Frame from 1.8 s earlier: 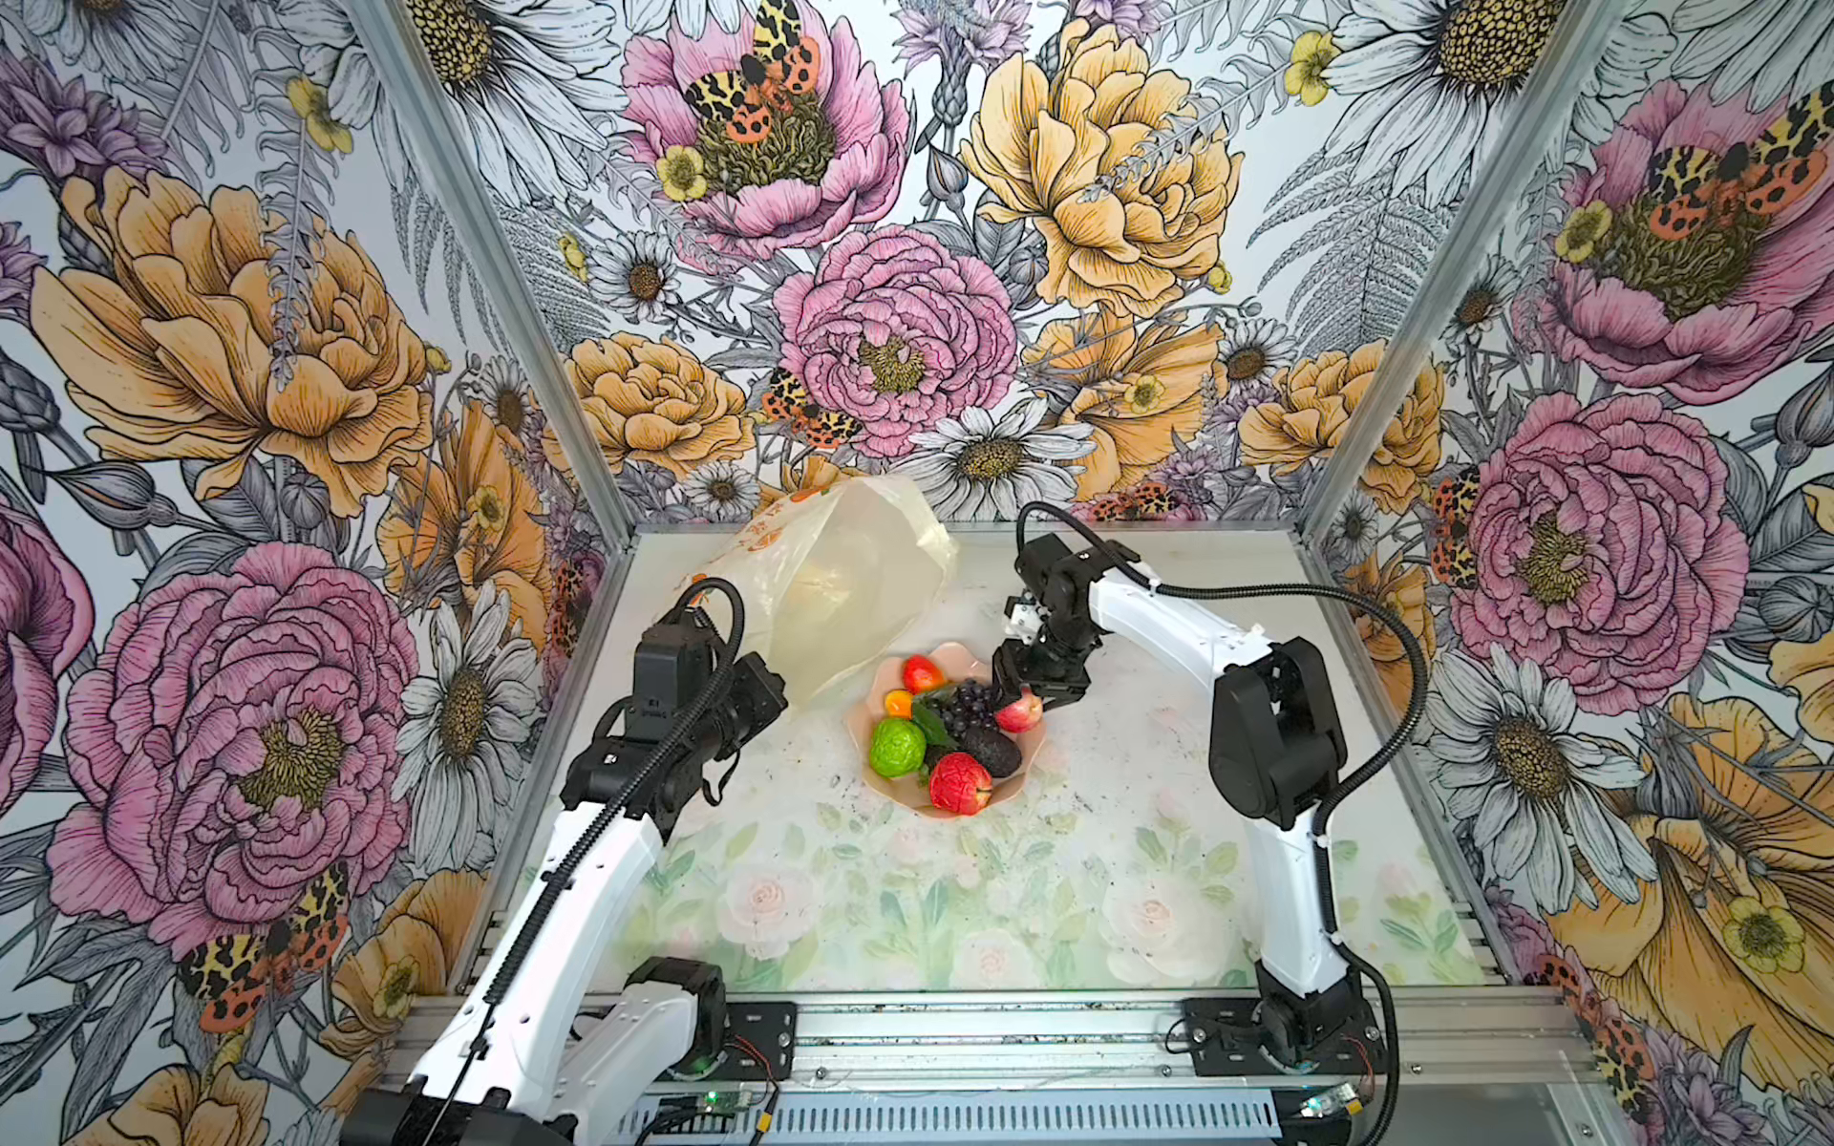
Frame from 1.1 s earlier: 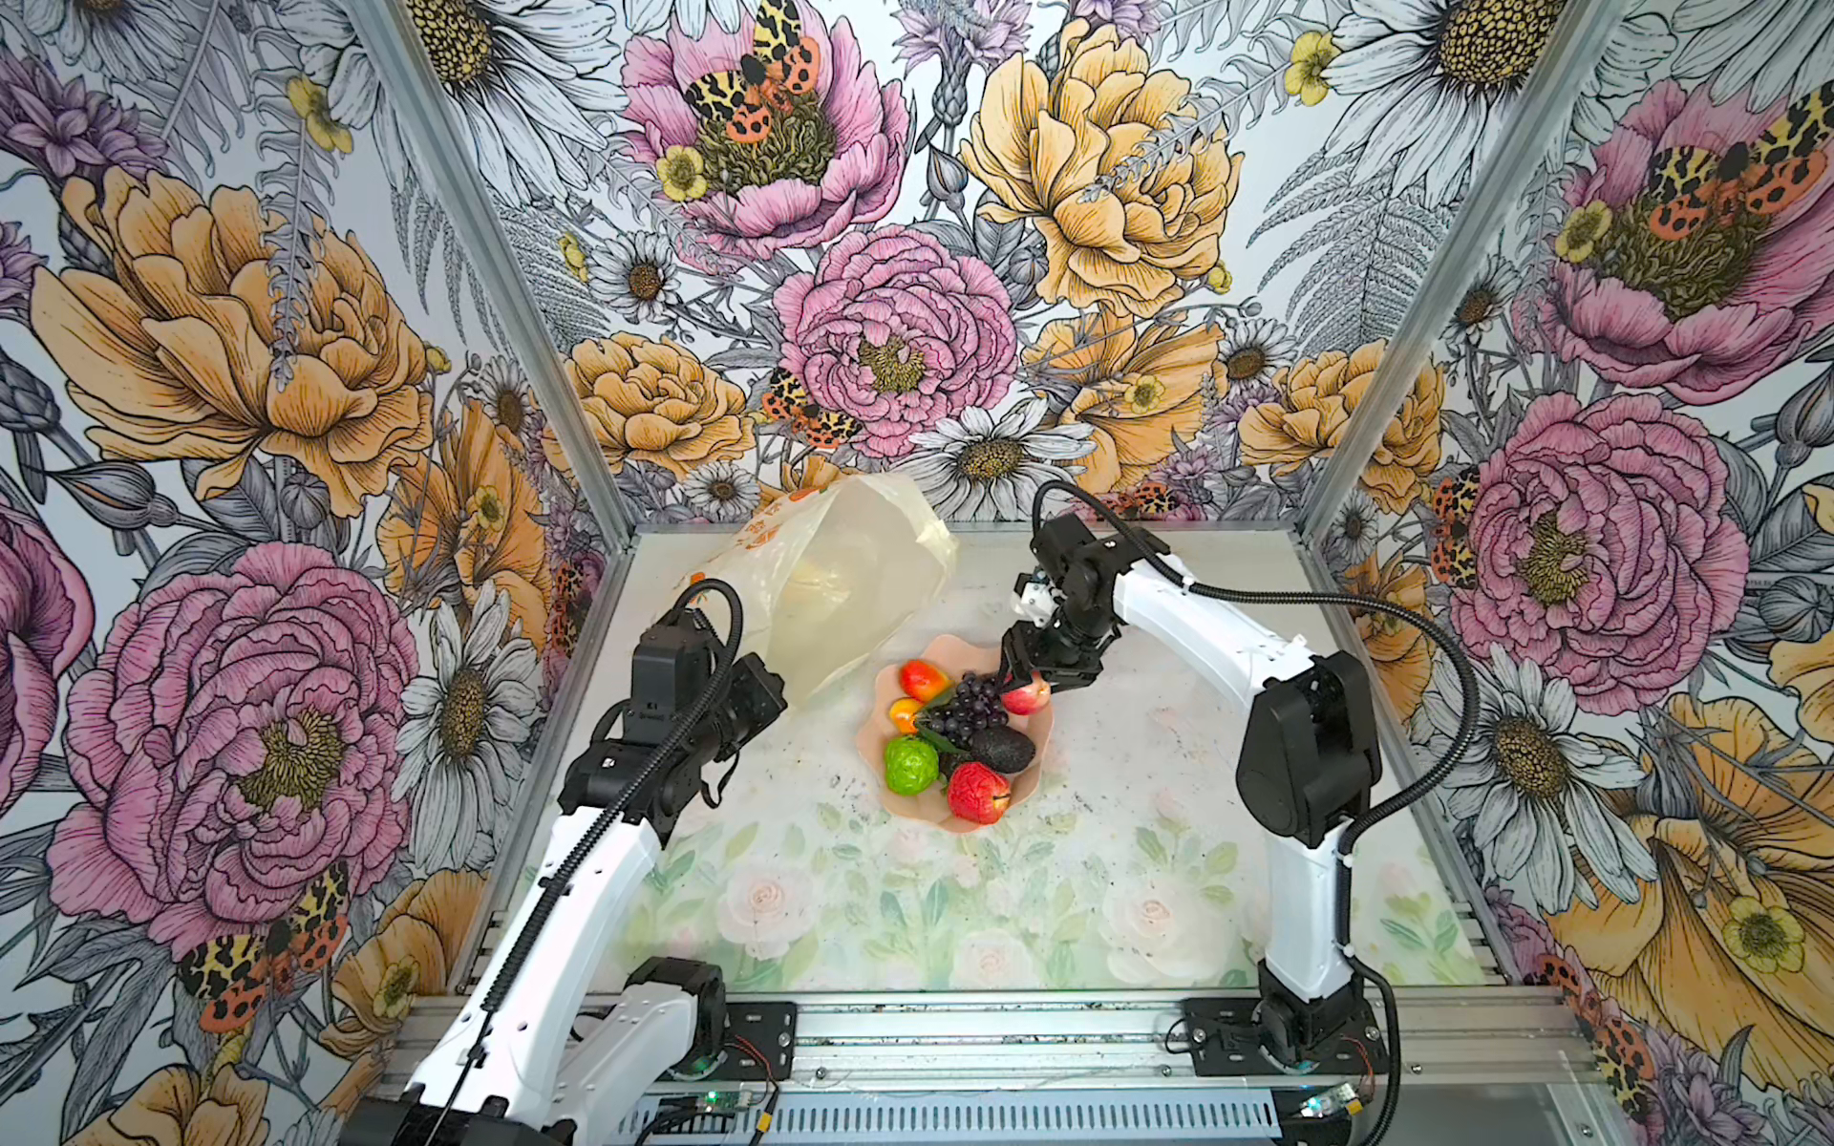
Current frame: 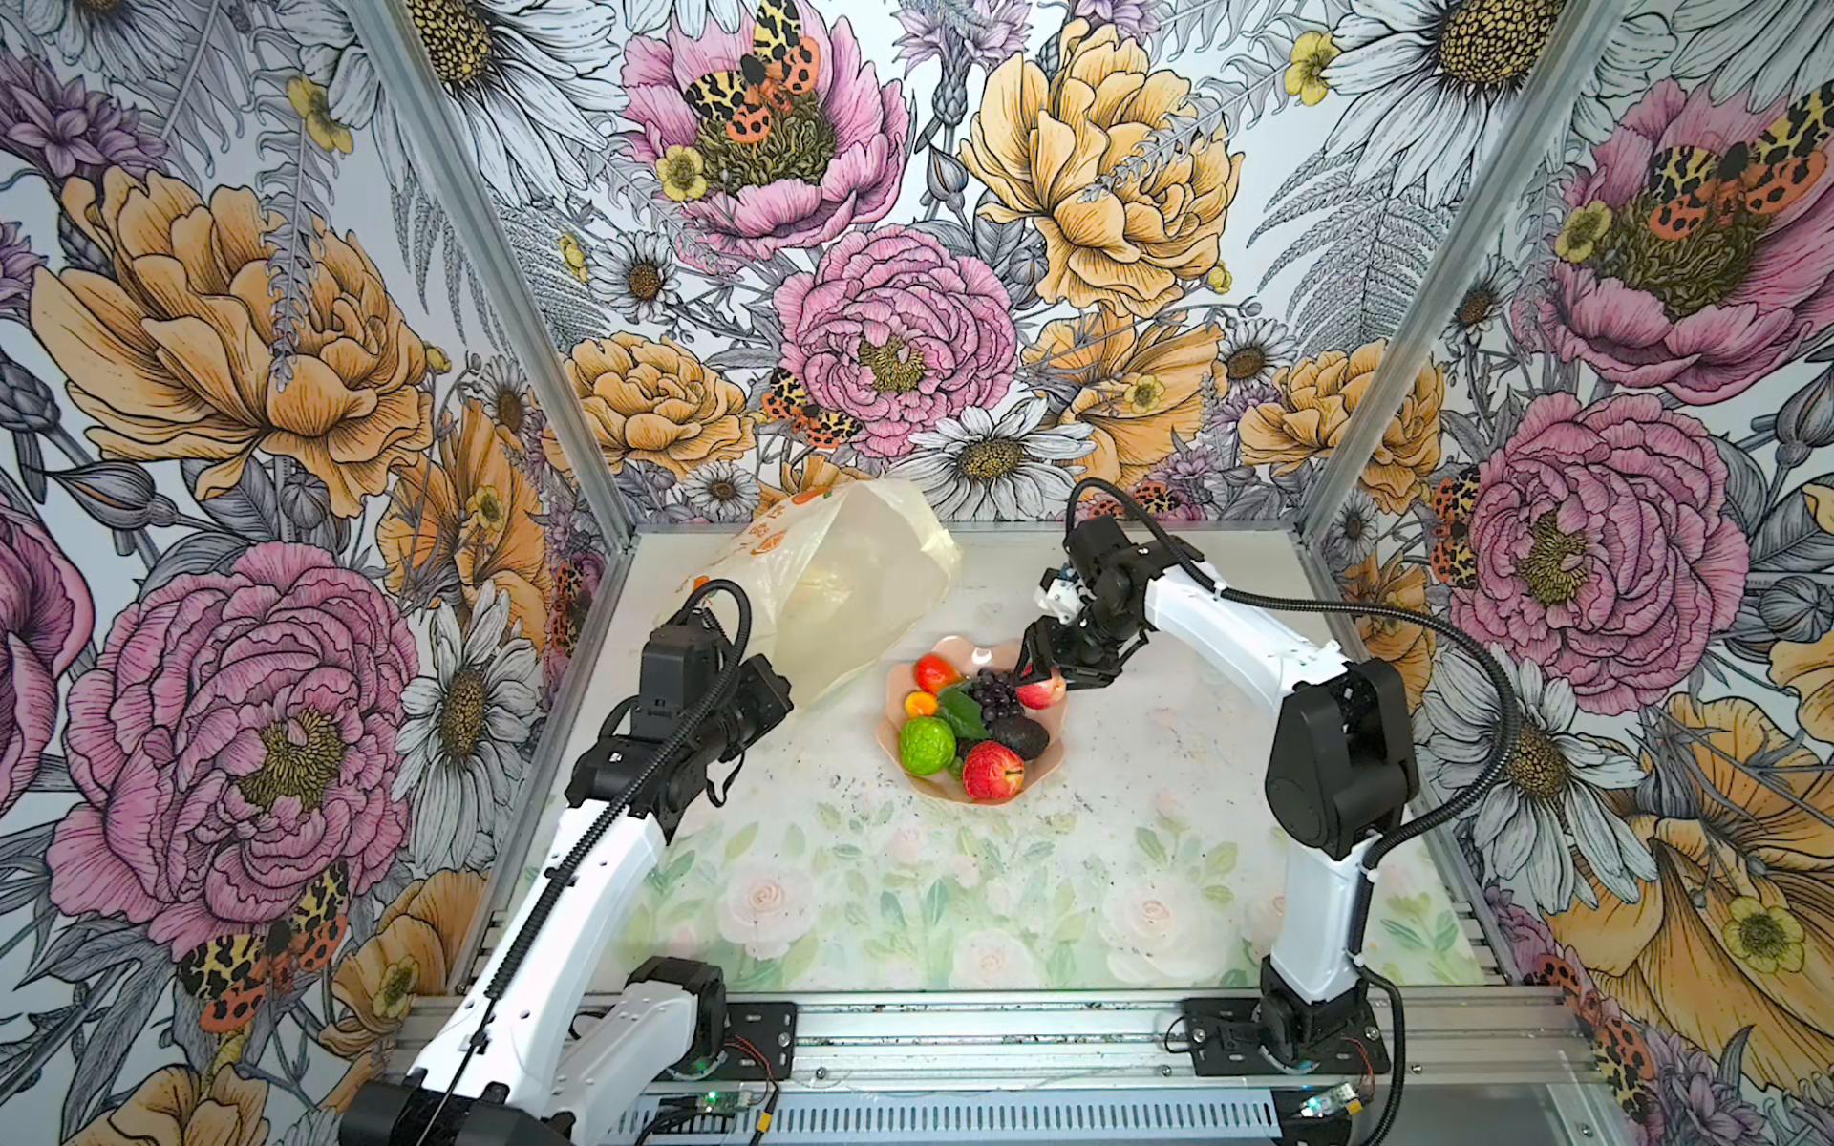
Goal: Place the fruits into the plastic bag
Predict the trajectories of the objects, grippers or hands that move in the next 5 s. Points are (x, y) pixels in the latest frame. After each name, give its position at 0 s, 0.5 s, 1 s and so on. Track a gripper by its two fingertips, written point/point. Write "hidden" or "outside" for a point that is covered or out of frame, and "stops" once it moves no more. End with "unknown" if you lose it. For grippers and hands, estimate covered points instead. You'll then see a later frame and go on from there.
small pink-red peach: (1040, 685) (949, 613) (871, 592) (860, 614) (860, 622) hidden (825, 625) stops
robot's left gripper: (786, 685)/(788, 684) (786, 684)/(787, 684) (793, 685)/(794, 684) (825, 691)/(826, 690) stops
robot's right gripper: (1016, 682)/(1054, 688) (927, 603)/(959, 614) (847, 579)/(878, 594) (840, 606)/(870, 624) (839, 609)/(873, 632) (835, 599)/(875, 627) (840, 592)/(880, 619) (865, 571)/(909, 594) (918, 609)/(971, 617) (967, 671)/(1025, 664) (967, 746)/(1026, 729)

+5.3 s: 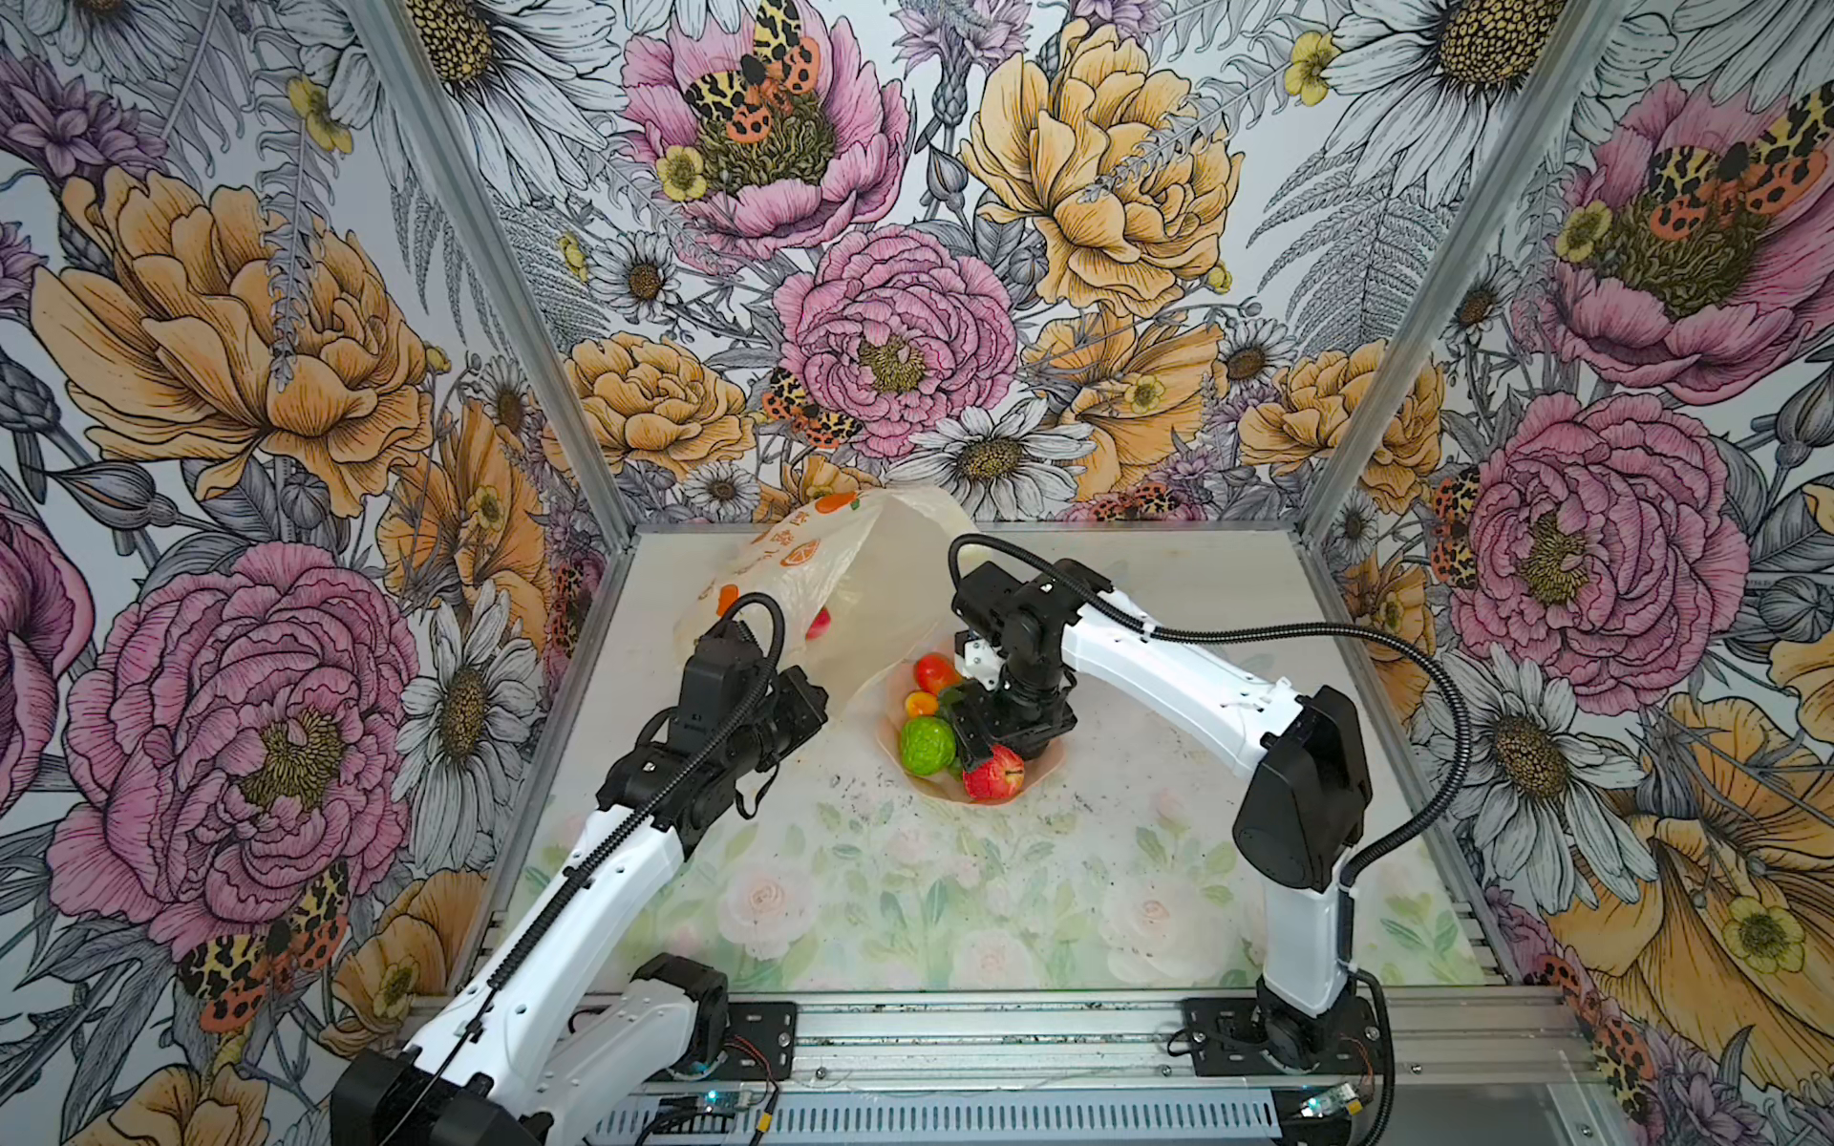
large red apple: (991, 771) (994, 773) (994, 774) (992, 774) (991, 767) (987, 752) (967, 698) (922, 623) (877, 611) (866, 609) (858, 609)
robot's left gripper: (823, 695)/(824, 694) (819, 696)/(821, 695) (815, 694)/(816, 693) (814, 694)/(815, 693) (815, 694)/(816, 693) (810, 694)/(811, 693) (807, 697)/(808, 696) (809, 691)/(810, 690) (852, 695)/(853, 694) stops
robot's right gripper: (969, 765)/(1027, 745) (972, 781)/(1029, 761) (968, 787)/(1024, 767) (973, 789)/(1017, 774) (976, 785)/(1016, 772) (970, 749)/(1010, 745) (958, 709)/(994, 717) (902, 613)/(931, 631) (856, 608)/(886, 629) (845, 606)/(875, 631) (836, 579)/(874, 613)

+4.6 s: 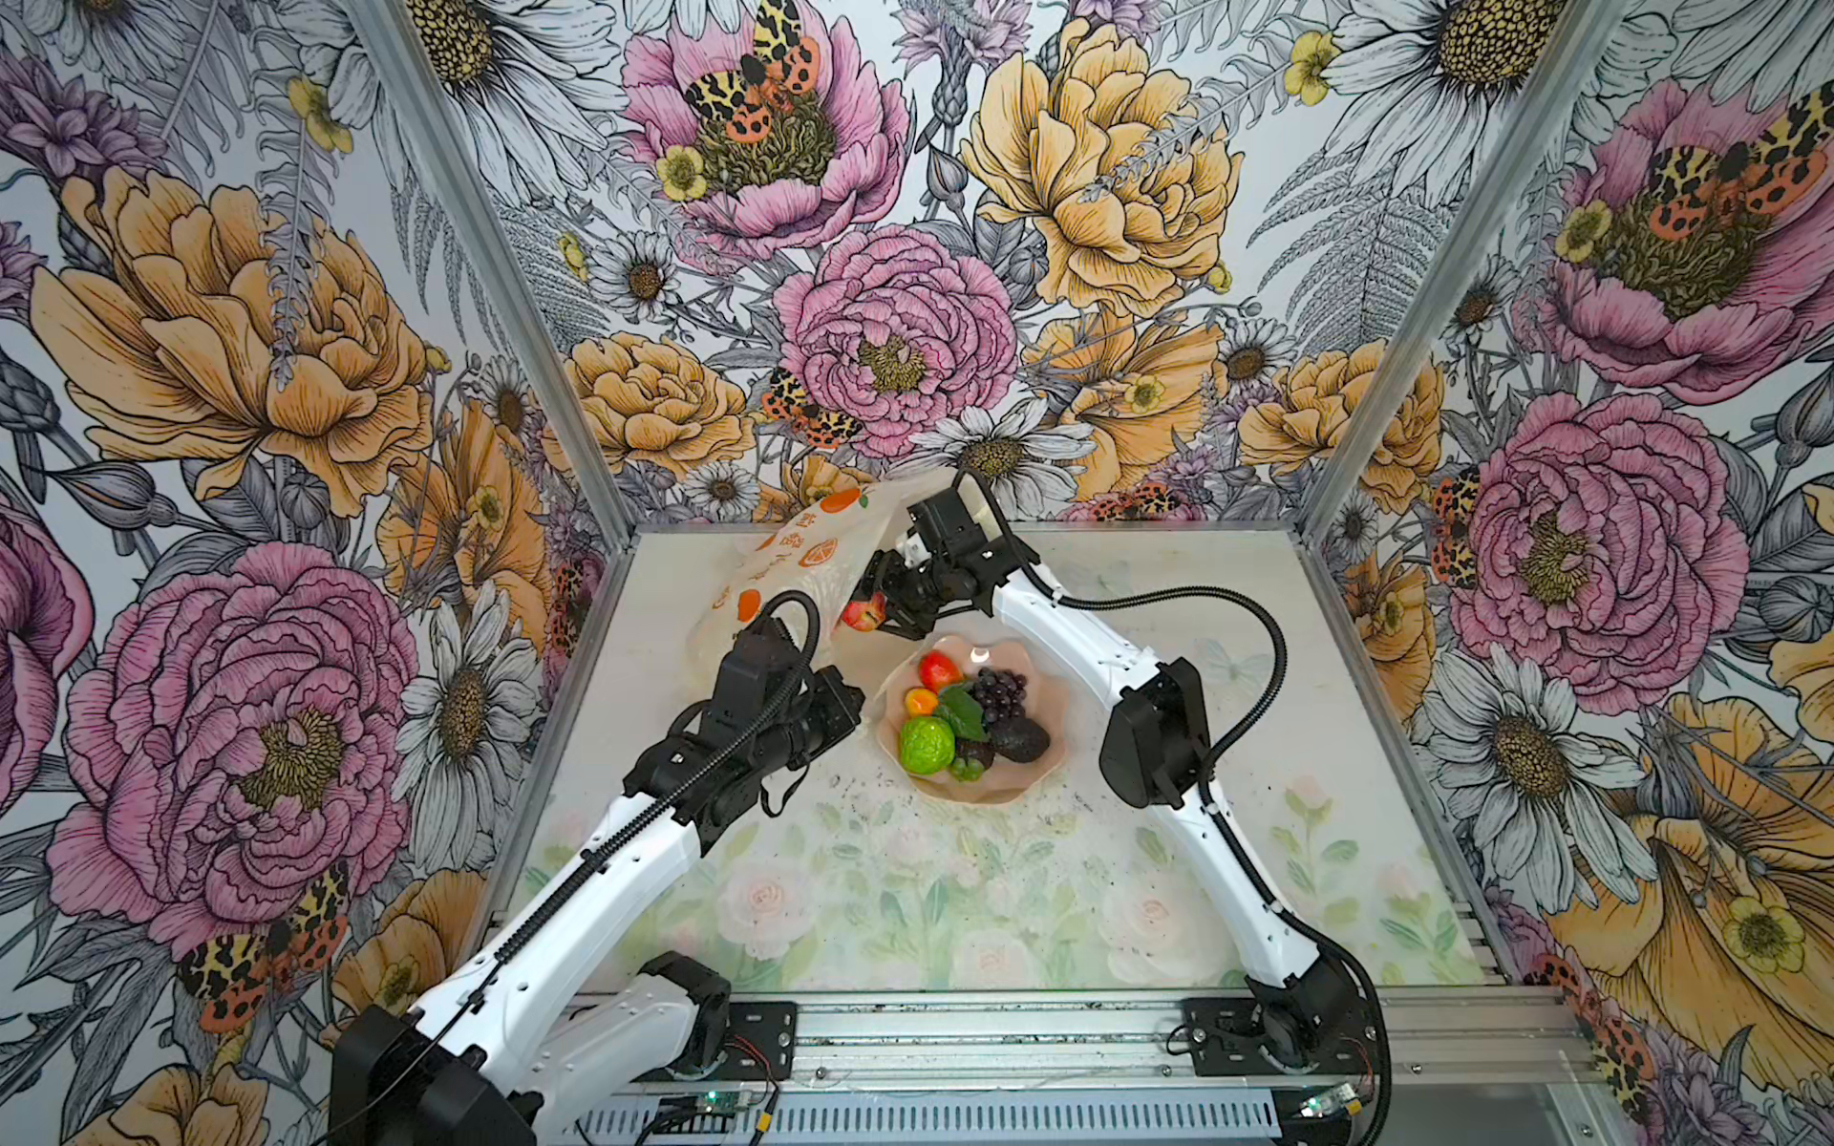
bumpy green fruit: (926, 745) (926, 745) (926, 745) (926, 745) (926, 745) (926, 745) (921, 745) (925, 743) (928, 712) (906, 642) (857, 647)
robot's left gripper: (861, 696)/(862, 695) (858, 691)/(859, 690) (846, 693)/(847, 692) (835, 694)/(836, 693) (815, 705)/(816, 704) (816, 706)/(817, 705) (818, 711)/(819, 710) stops
robot's right gripper: (840, 596)/(874, 624) (843, 579)/(881, 612) (931, 594)/(977, 619) (922, 712)/(982, 724) (906, 719)/(970, 724) (908, 738)/(969, 738) (893, 751)/(951, 749) (906, 749)/(950, 746) (915, 730)/(957, 730) (890, 657)/(926, 668) (840, 664)/(873, 680)

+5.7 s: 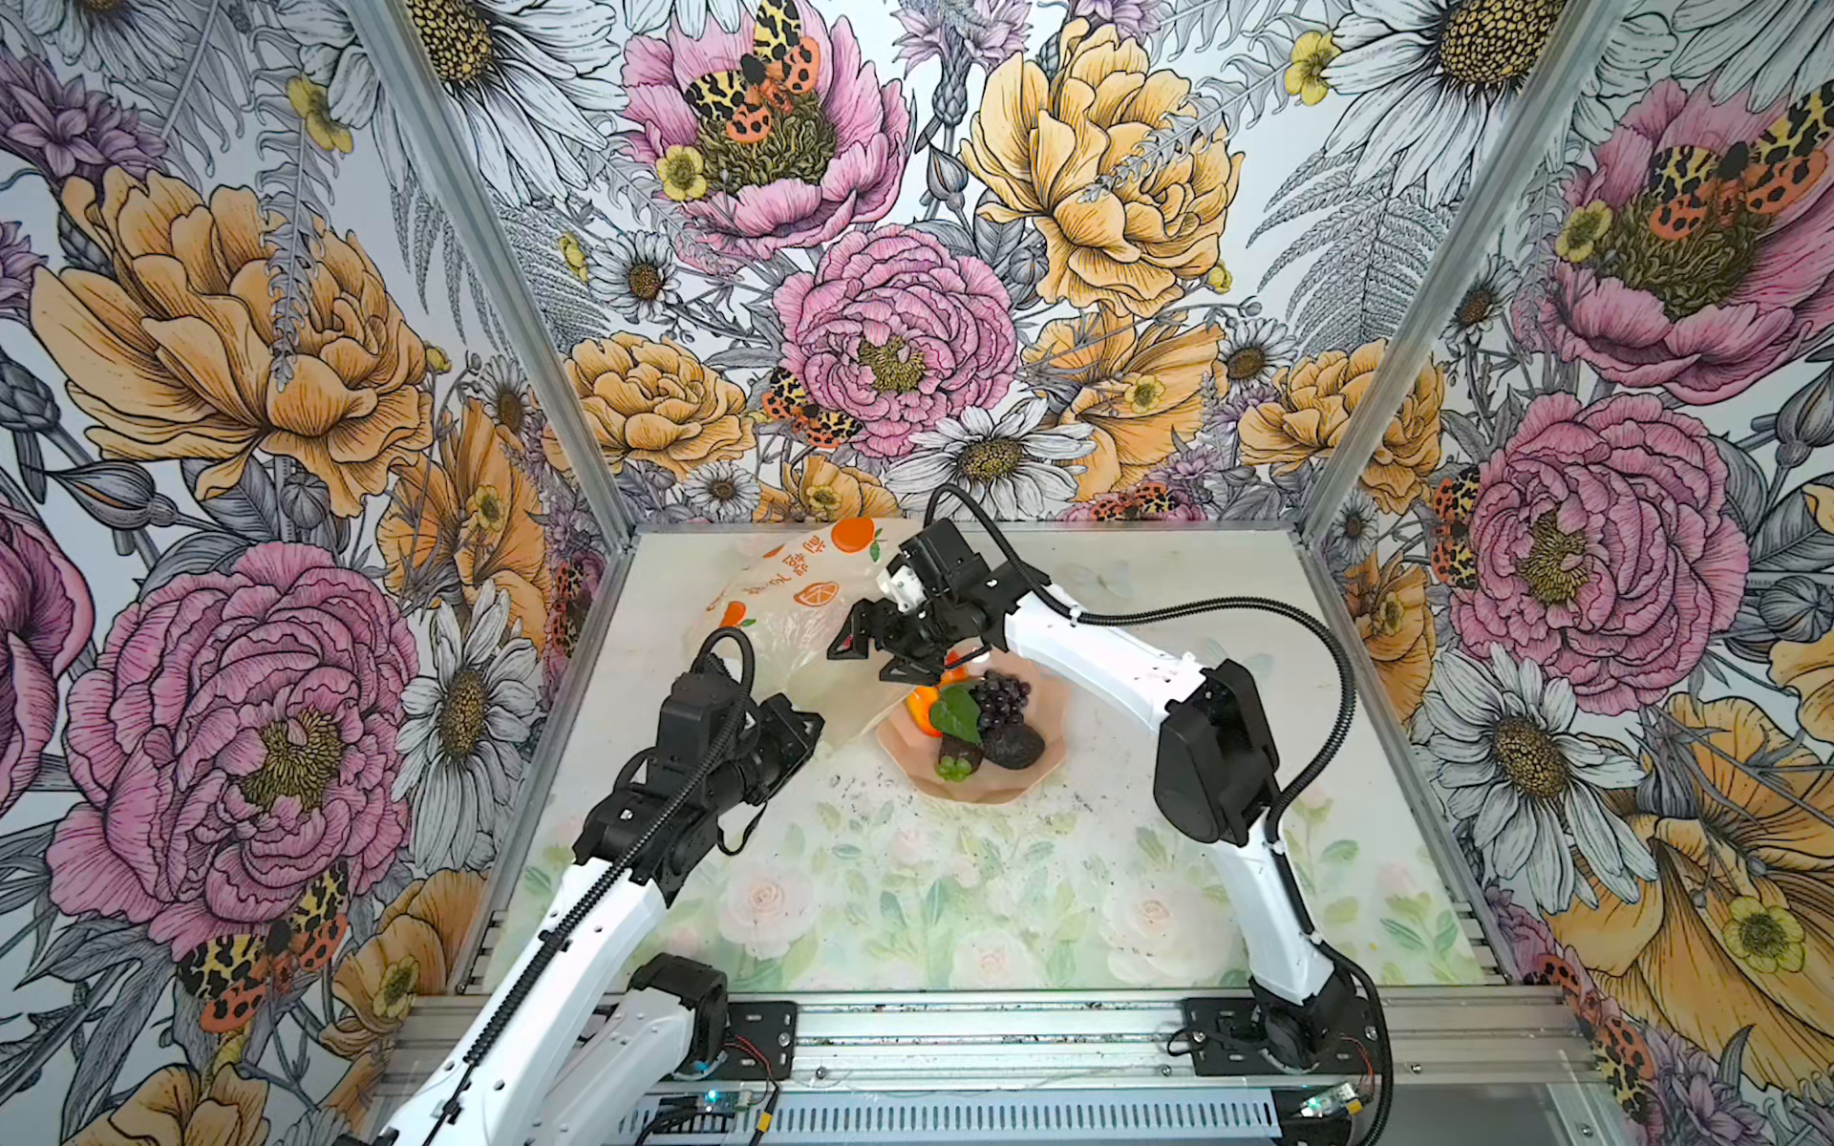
dark avocado: (1012, 745) (1012, 745) (1012, 745) (1009, 745) (1002, 747) (998, 746) (1001, 740) (1004, 734) (984, 723) (920, 702) (855, 680)
robot's right gripper: (832, 652)/(882, 673) (942, 659)/(1001, 667) (982, 734)/(1042, 724) (989, 755)/(1040, 735) (992, 761)/(1034, 739) (979, 765)/(1027, 737) (971, 771)/(1019, 744) (981, 761)/(1021, 741) (976, 734)/(1018, 726) (880, 643)/(917, 646) (840, 674)/(881, 679)

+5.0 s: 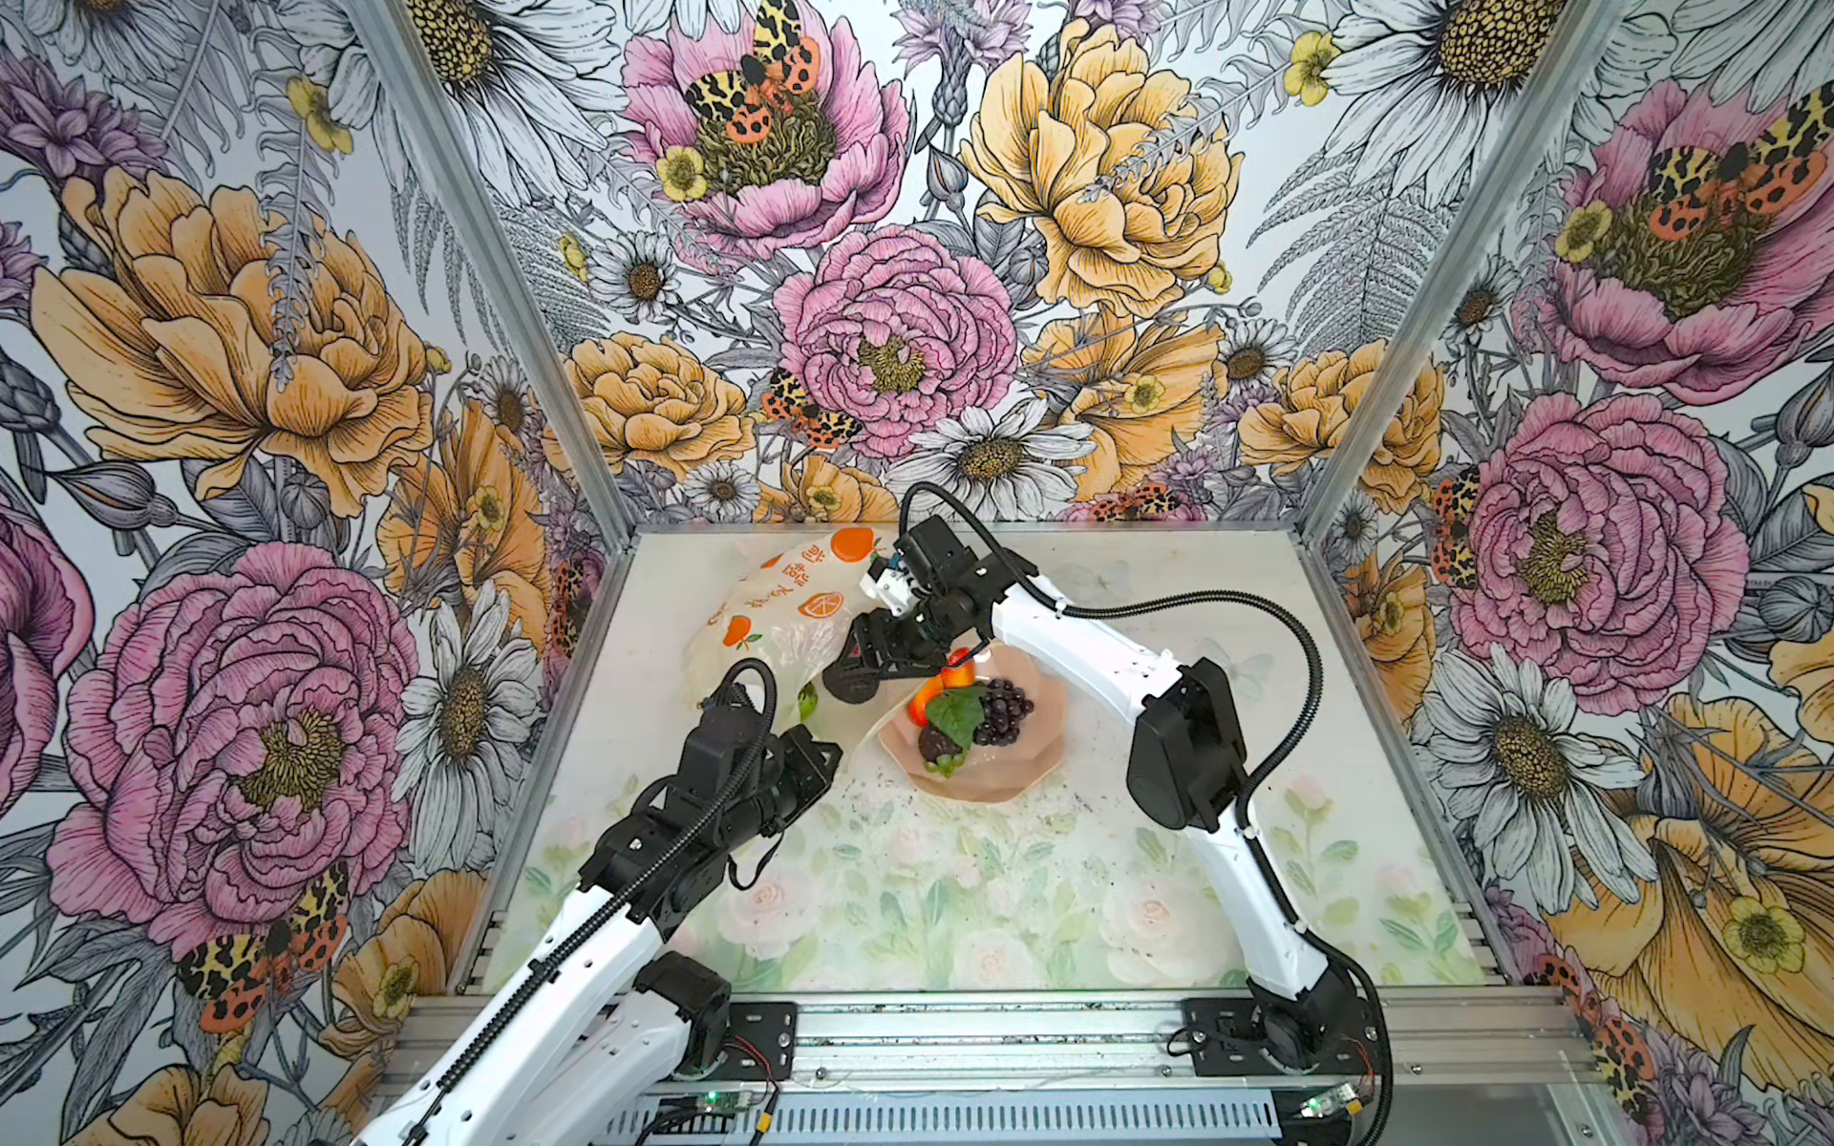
dark avocado: (851, 679) (813, 713) (807, 712) (802, 708) (797, 688) (799, 689) (806, 694) (805, 696) (801, 694) hidden hidden
robot's left gripper: (838, 751)/(839, 751) (838, 743)/(839, 742) (829, 736)/(830, 735) (821, 704)/(822, 703) (817, 681)/(818, 680) stops
robot's right gripper: (836, 672)/(878, 677) (825, 649)/(872, 656) (972, 660)/(1024, 658) (967, 696)/(1014, 685) (966, 660)/(1009, 651) (961, 653)/(1001, 646) (944, 654)/(985, 646) (930, 665)/(970, 657) (934, 665)/(963, 659) (944, 655)/(974, 651) (954, 654)/(984, 656)

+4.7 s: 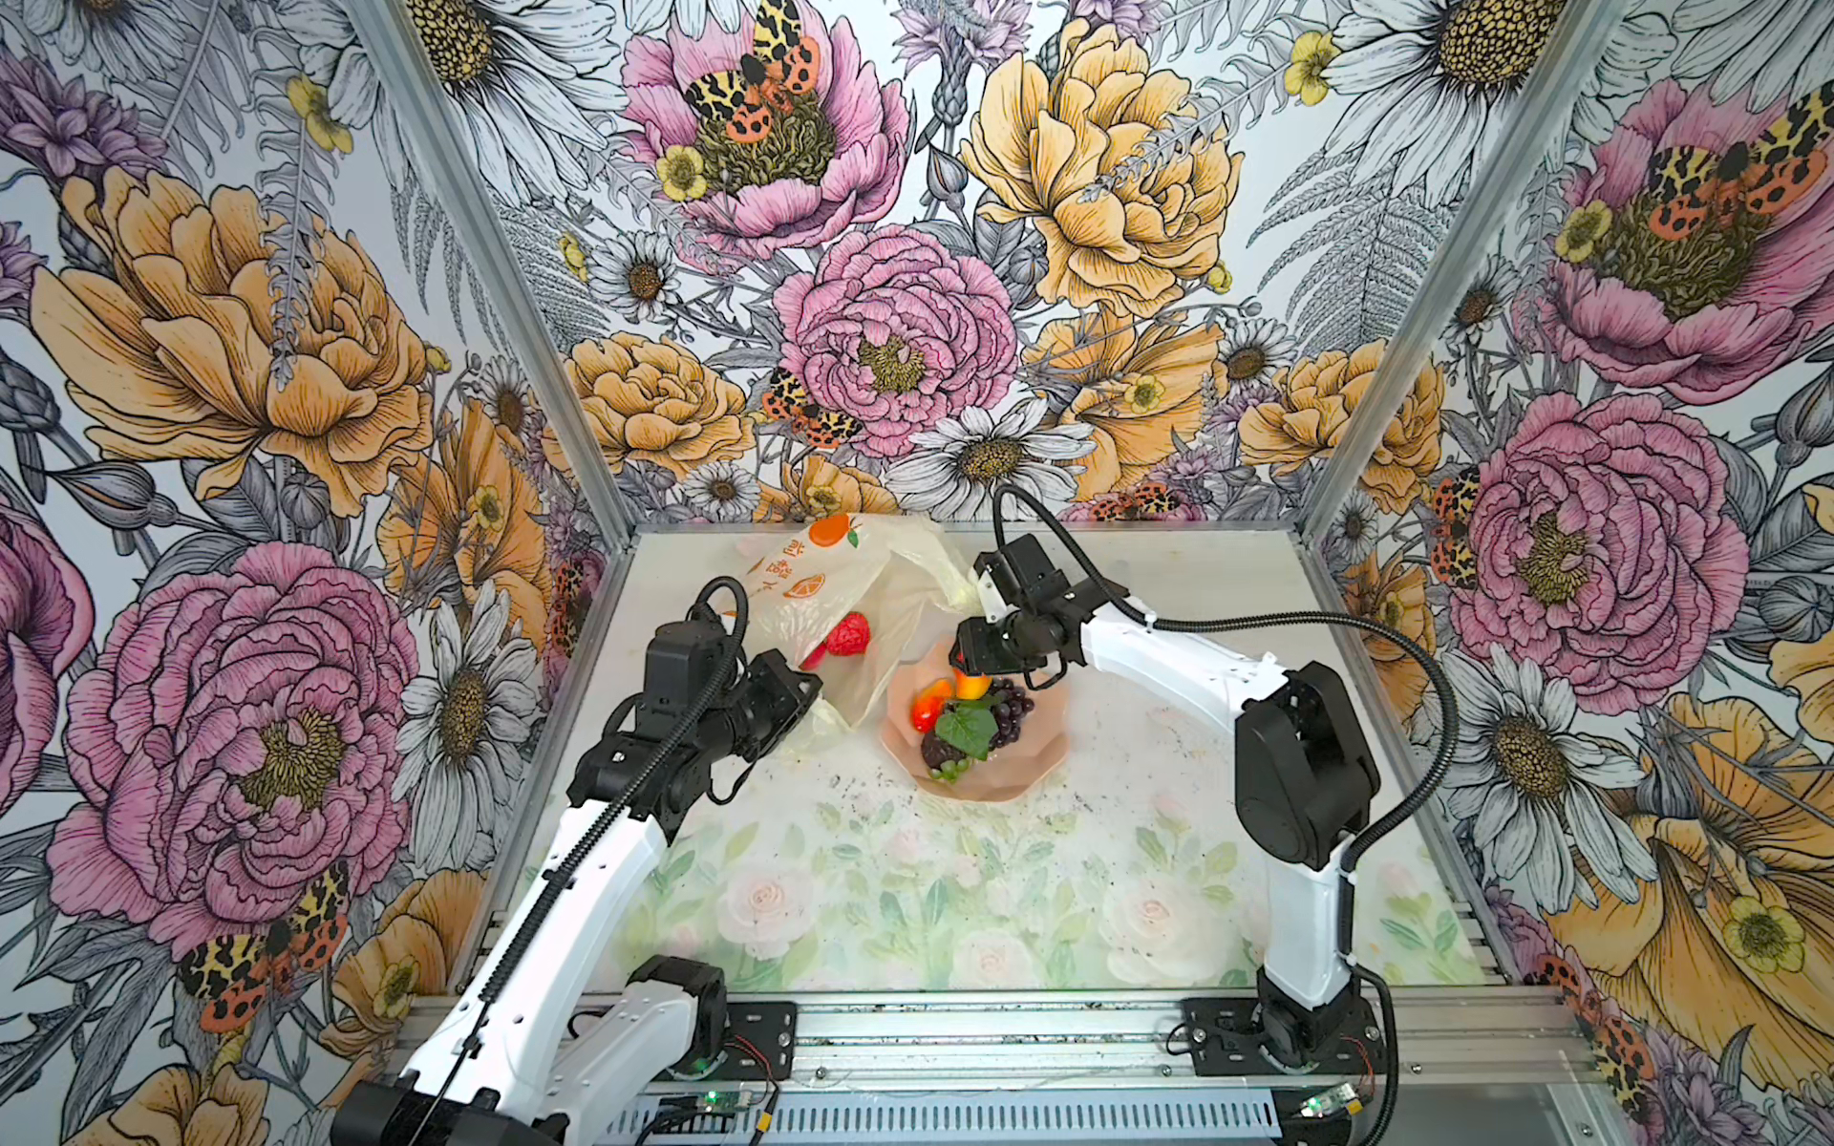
red-yellow mango: (971, 673) (970, 652) (942, 641) (874, 645) (857, 643) (850, 634) (848, 643) stops
robot's left gripper: (818, 682)/(818, 681) (825, 682)/(826, 681) (837, 684)/(838, 683) (839, 682)/(840, 681) (817, 668)/(818, 667) (826, 662)/(827, 661) (835, 671)/(836, 670) (831, 670)/(831, 669) (832, 644)/(833, 643) (824, 633)/(825, 632) (807, 634)/(808, 633)
robot's right gripper: (952, 661)/(982, 659) (961, 652)/(990, 656) (911, 595)/(939, 604) (861, 623)/(887, 633) (846, 630)/(872, 640) (847, 613)/(871, 625) (822, 615)/(850, 632) (813, 627)/(859, 649) (846, 600)/(893, 620) (961, 542)/(1007, 564) (931, 702)/(982, 686)

